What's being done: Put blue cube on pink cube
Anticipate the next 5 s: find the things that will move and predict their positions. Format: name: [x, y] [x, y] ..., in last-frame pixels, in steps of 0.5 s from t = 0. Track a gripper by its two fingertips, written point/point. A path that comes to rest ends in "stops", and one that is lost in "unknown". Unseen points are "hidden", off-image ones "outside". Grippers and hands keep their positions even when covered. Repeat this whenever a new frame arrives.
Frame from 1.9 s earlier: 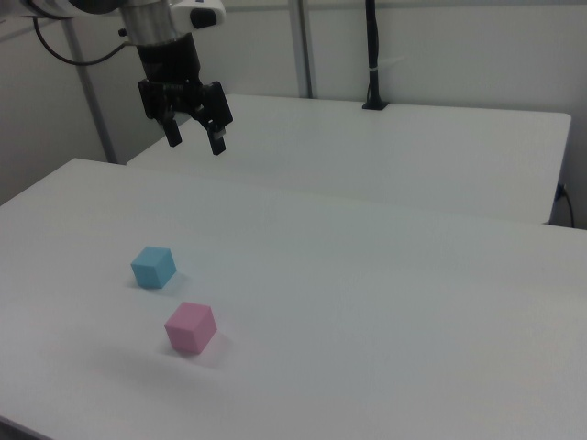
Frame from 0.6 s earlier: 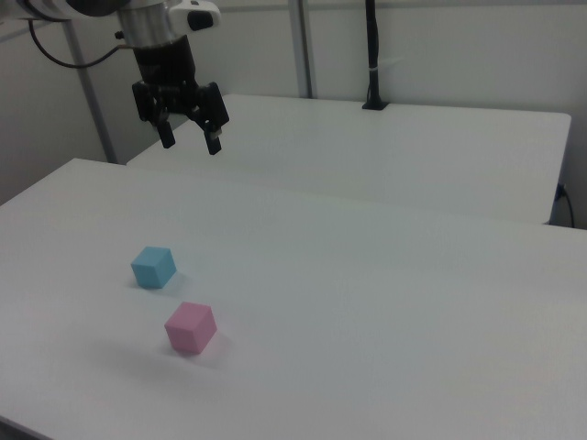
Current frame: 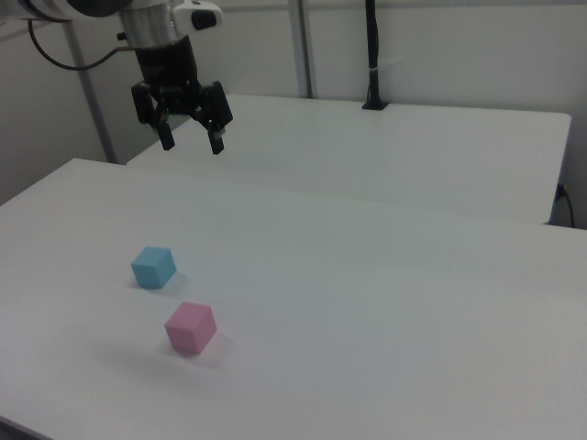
gripper: [218, 152]/[173, 149] [219, 156]/[172, 154] [218, 155]/[171, 153] [213, 156]/[168, 151] [211, 156]/[166, 150] [216, 175]/[172, 165] [192, 205]/[154, 194] [173, 226]/[138, 217] [161, 254]/[128, 247] [164, 264]/[133, 259] [164, 271]/[137, 267]

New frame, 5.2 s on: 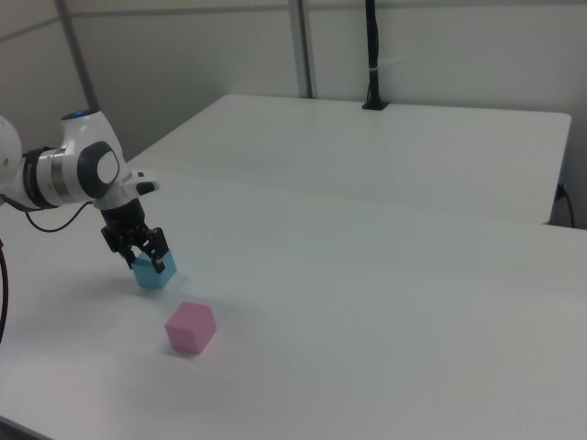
blue cube: [154, 268] [161, 250] [169, 232] [174, 220] [174, 229] [174, 266] [177, 290] [185, 296] [185, 300] [183, 304] [182, 306]
gripper: [161, 271]/[136, 267] [156, 262]/[138, 260] [161, 244]/[145, 242] [177, 217]/[161, 215] [174, 232]/[156, 229] [172, 271]/[154, 269] [182, 295]/[163, 293] [188, 298]/[169, 296] [187, 301]/[168, 299] [187, 306]/[161, 304] [189, 299]/[154, 296]

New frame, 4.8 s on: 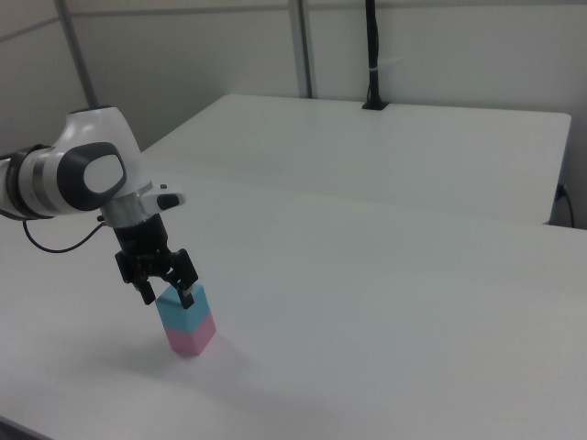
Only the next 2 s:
gripper: [189, 306]/[154, 303] [197, 260]/[162, 257] [201, 177]/[168, 161] [222, 154]/[187, 137] [227, 156]/[192, 141]

